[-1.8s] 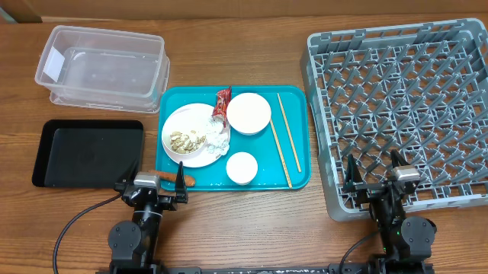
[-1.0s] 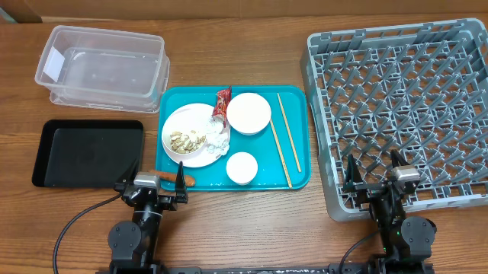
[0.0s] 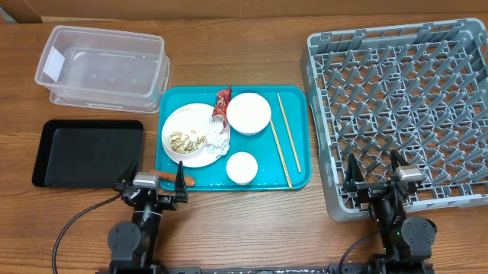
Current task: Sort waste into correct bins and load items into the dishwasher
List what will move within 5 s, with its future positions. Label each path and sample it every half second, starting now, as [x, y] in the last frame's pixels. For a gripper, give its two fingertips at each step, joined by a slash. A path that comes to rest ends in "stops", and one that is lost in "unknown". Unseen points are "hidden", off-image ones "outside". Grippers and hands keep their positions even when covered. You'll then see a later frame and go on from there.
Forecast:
red snack wrapper: [222, 105] [222, 105] [222, 105] [222, 105] [222, 105] [222, 105] [224, 104] [197, 52] [136, 40] hidden [137, 78]
robot's left gripper: [139, 158]/[180, 162] [131, 162]/[174, 164] [135, 166]/[177, 167] [147, 121]/[186, 120] [193, 102]/[226, 105] [209, 111]/[229, 114] [216, 116]/[216, 116] [187, 73]/[188, 73] [123, 64]/[124, 64] [119, 76]/[143, 69] [192, 130]/[217, 129]
robot's right gripper: [351, 155]/[391, 151] [361, 151]/[404, 147] [354, 150]/[394, 152] [350, 147]/[389, 151] stops

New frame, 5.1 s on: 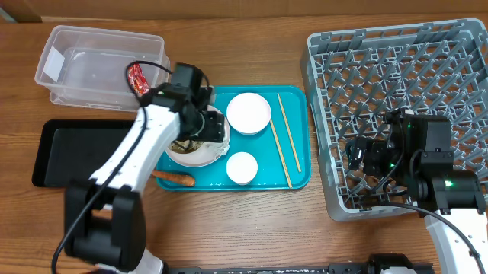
large crumpled white napkin: [218, 140] [218, 140] [218, 140] [218, 140] [210, 130] [177, 87] [155, 77] [143, 74] hidden hidden hidden
robot's left gripper: [198, 134]/[222, 134] [206, 138]/[223, 139] [206, 138]/[217, 138] [211, 135]/[212, 135] [210, 123]/[210, 123] [168, 69]/[168, 69] [119, 40]/[119, 40] [124, 62]/[143, 57] [176, 104]/[201, 101] [181, 116]/[205, 113] [194, 116]/[201, 115]

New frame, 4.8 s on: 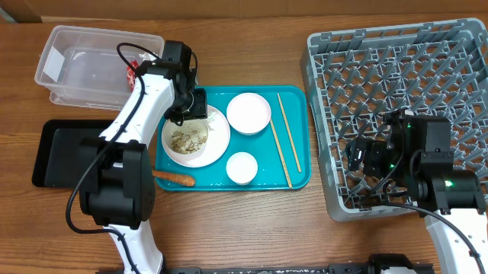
large crumpled white napkin: hidden hidden hidden hidden [142, 81] hidden [147, 90] [147, 90] hidden hidden [147, 90]
small crumpled white napkin: [205, 116] [206, 116] [201, 79] [173, 67] [149, 63] hidden [149, 63] stops
white bowl: [187, 133] [187, 133] [187, 133] [187, 133] [187, 133] [187, 133] [187, 133] [185, 134] [179, 131] [153, 130] [123, 136]
rice and peanut shell scraps: [188, 141] [188, 141] [188, 141] [188, 141] [188, 141] [188, 141] [188, 141] [186, 142] [179, 139] [154, 138] [122, 142]
robot's left gripper: [189, 117]/[205, 115] [198, 117]/[199, 117] [189, 81]/[190, 81] [133, 49]/[133, 49] [120, 65]/[138, 59] [187, 109]/[207, 108] [199, 132]/[217, 131] [208, 139]/[212, 139] [206, 134]/[206, 134] [173, 127]/[173, 127] [141, 123]/[141, 122]

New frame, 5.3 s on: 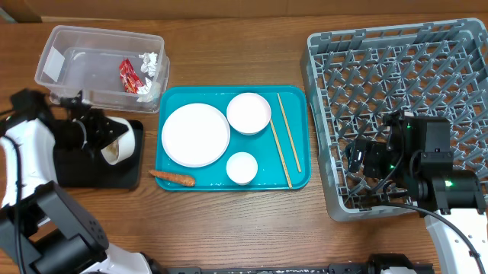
white bowl: [117, 141] [111, 139] [108, 139] [110, 135] [109, 132] [103, 132] [116, 131] [171, 123] [194, 130] stops
rice and peanut shell scraps: [112, 147] [108, 161] [108, 168] stops
robot's left gripper: [127, 128]/[127, 128] [112, 128]/[112, 128] [104, 127]/[104, 127] [102, 123]/[102, 123] [99, 120]/[99, 120] [91, 121]/[91, 121] [110, 119]/[110, 119] [187, 111]/[187, 111] [218, 132]/[218, 132] [204, 135]/[222, 136] [218, 149]/[236, 150]

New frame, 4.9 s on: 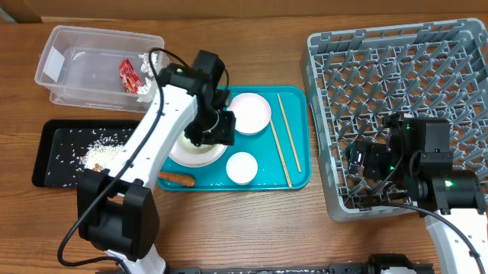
white cup: [242, 168] [240, 170] [265, 138] [283, 120] [299, 119] [306, 121] [307, 121] [306, 122] [305, 122] [330, 115] [427, 118]
robot's left gripper: [215, 144]/[233, 144] [227, 170]/[227, 170] [253, 130]/[253, 130] [267, 116]/[267, 116] [286, 121]/[286, 121] [292, 122]/[292, 122] [294, 123]/[294, 122] [294, 124]/[296, 123] [292, 123]/[297, 122] [243, 124]/[256, 120] [162, 117]/[181, 112]
robot's right gripper: [347, 153]/[386, 157] [347, 153]/[386, 157] [355, 123]/[393, 130] [305, 138]/[312, 119] [308, 141]/[307, 120] [308, 138]/[308, 121] [308, 136]/[308, 121] [308, 135]/[308, 121] [307, 134]/[308, 120] [317, 122]/[329, 118] [424, 113]/[446, 126]

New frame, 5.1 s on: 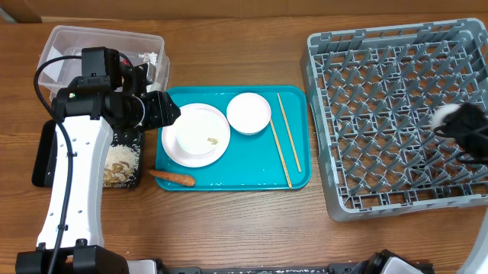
white cup: [450, 119] [461, 156] [457, 153] hidden [461, 152] [461, 152] [461, 152] [461, 152] [461, 152] [461, 152] hidden
pale pink bowl: [249, 113] [249, 113] [249, 113] [249, 113] [249, 113] [278, 95] [307, 77] [364, 51] hidden hidden hidden
robot's left gripper: [161, 117]/[180, 113] [160, 119]/[178, 114] [160, 120]/[179, 115] [159, 121]/[180, 117] [154, 126]/[175, 122] stops
robot's right gripper: [446, 120]/[468, 137] [462, 145]/[480, 165] [437, 124]/[461, 155] [337, 95]/[365, 102] [265, 111]/[293, 108] [271, 122]/[279, 122] [280, 108]/[280, 108] [407, 64]/[407, 64] outside outside outside

